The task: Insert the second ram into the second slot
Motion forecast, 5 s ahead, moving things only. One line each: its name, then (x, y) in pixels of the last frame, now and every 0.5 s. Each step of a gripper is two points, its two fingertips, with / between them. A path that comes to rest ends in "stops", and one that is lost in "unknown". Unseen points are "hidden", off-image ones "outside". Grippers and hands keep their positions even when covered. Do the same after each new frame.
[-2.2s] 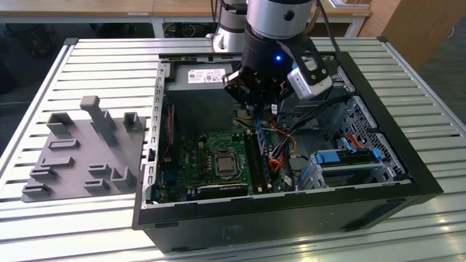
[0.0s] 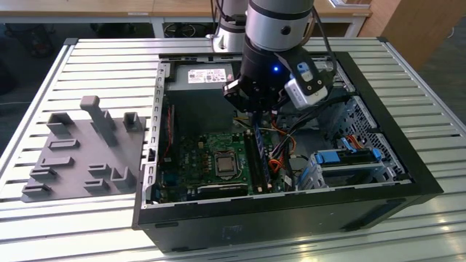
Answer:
gripper: (257, 122)/(255, 123) (257, 124)/(255, 124) (257, 125)/(255, 125) (256, 126)/(254, 126) (256, 127)/(254, 127) (256, 129)/(254, 129) (255, 130)/(254, 130) (255, 131)/(253, 131) stops

